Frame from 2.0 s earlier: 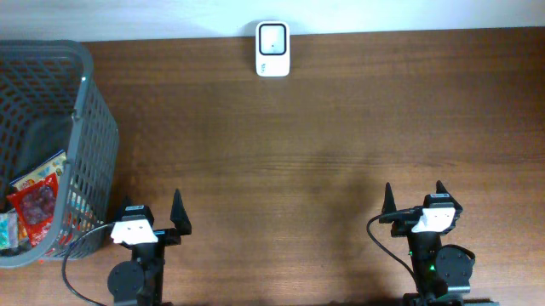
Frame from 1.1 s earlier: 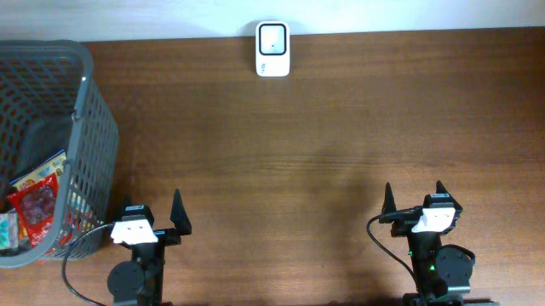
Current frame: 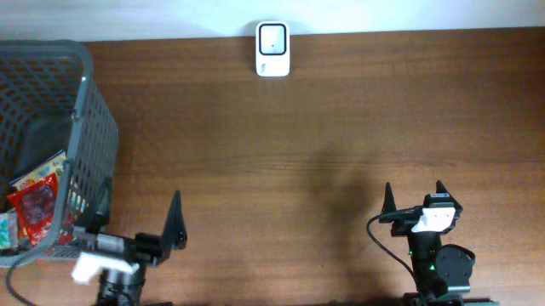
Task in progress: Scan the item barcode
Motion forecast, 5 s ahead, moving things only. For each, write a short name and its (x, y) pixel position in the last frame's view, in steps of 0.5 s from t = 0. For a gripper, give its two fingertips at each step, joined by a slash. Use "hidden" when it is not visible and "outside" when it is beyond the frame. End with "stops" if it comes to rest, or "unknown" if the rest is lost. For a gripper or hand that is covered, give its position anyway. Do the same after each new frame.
red Hacks candy packet: (36, 207) hidden (36, 207) (36, 207) (36, 207) (36, 204) (31, 176) (74, 113) (194, 91) (291, 132) (313, 143)
robot's left gripper: (115, 176)/(177, 190) (81, 109)/(147, 110) outside/(8, 85) outside/(21, 152) (18, 206)/(55, 176) (45, 213)/(55, 206) (14, 165)/(17, 163) (2, 59)/(6, 57) (243, 87)/(247, 87) (297, 121)/(300, 121) (296, 107)/(336, 115)

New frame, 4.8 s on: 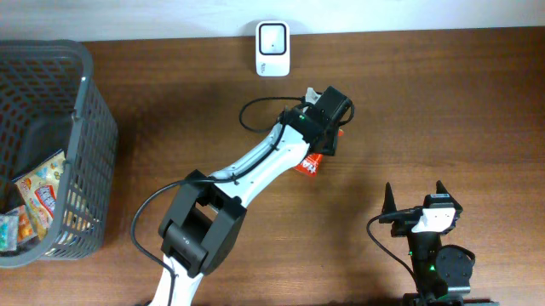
yellow snack bag: (48, 195) (48, 195) (48, 195) (48, 195) (48, 195) (38, 180) (45, 80) (165, 95) (261, 134) (277, 148) (284, 150)
robot's left gripper: (300, 133)/(329, 137) (170, 49)/(223, 47) outside/(28, 120) (17, 175)/(59, 148) (45, 205)/(77, 185) (54, 185)/(54, 185) (6, 62)/(6, 62) (228, 83)/(228, 83) (264, 121)/(264, 121) (284, 145)/(299, 145) (288, 131)/(303, 131)

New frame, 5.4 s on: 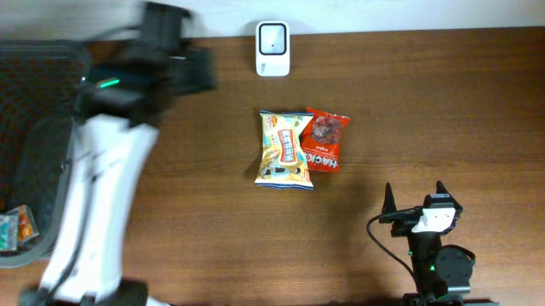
small teal tissue pack: (7, 231) hidden hidden hidden hidden hidden hidden (236, 90) (235, 124) (235, 140) (235, 140)
robot's left gripper: (145, 72)/(197, 63) outside/(13, 130) outside/(32, 196) outside/(20, 218) outside/(22, 218) (7, 220)/(7, 220) (2, 110)/(3, 110) (207, 83)/(207, 83) (246, 128)/(246, 128) (229, 126)/(229, 126) (224, 133)/(248, 129)

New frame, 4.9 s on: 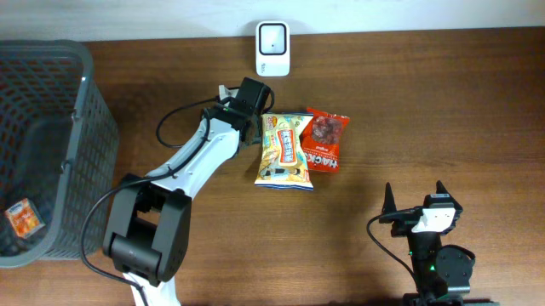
small orange tissue pack: (25, 218) (25, 218) (25, 218) hidden hidden hidden hidden (204, 96) (239, 138) (251, 151) (251, 151)
robot's left gripper: (233, 132)/(238, 131) (211, 89)/(246, 86) outside/(38, 96) outside/(20, 163) (11, 214)/(38, 191) (22, 218)/(22, 218) outside (200, 89)/(201, 89) (245, 133)/(245, 133) (233, 127)/(262, 127) (139, 79)/(191, 66)

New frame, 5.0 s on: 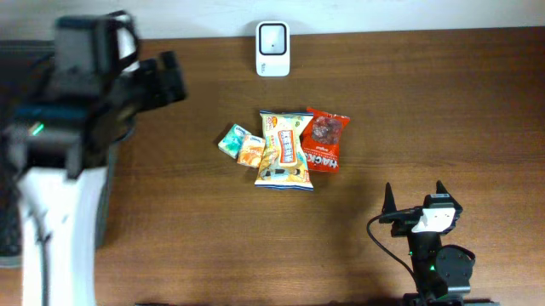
red Hacks candy packet: (324, 140) (324, 140) (324, 140) (324, 140) (324, 140) (324, 140) (325, 140) (327, 139) (327, 139) (331, 138) (341, 135)
yellow snack bag: (284, 150) (284, 150) (284, 150) (284, 150) (284, 150) (284, 150) (288, 152) (294, 156) (294, 156) (293, 156) (290, 159)
robot's left gripper: (131, 82)/(183, 68) (109, 147)/(164, 129) stops
robot's right gripper: (389, 184)/(436, 183) (389, 184)/(436, 183) (389, 184)/(436, 183) (363, 218)/(396, 180) (349, 156)/(386, 131) (310, 124)/(326, 126) (286, 152)/(297, 153) (295, 136)/(309, 136) (329, 106)/(352, 110) (326, 129)/(348, 132) (333, 136)/(333, 136)

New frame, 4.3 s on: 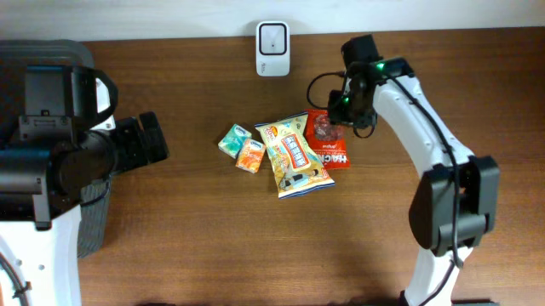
red Hacks candy packet: (327, 139) (337, 136) (348, 133) (352, 132) (349, 134) (329, 132) (324, 130) stops
yellow snack bag: (294, 156) (291, 158) (289, 160) (288, 161) (288, 161) (289, 159) (287, 156) (286, 156) (286, 156) (287, 147) (292, 119)
robot's right gripper: (333, 121)/(346, 122) (329, 137)/(340, 139) (348, 121)/(348, 121) (353, 110)/(381, 120) (352, 130)/(379, 140) (346, 136)/(346, 136) (321, 108)/(321, 109) (298, 137)/(327, 143) (276, 153)/(305, 140) (287, 150)/(287, 150) (300, 99)/(300, 99)

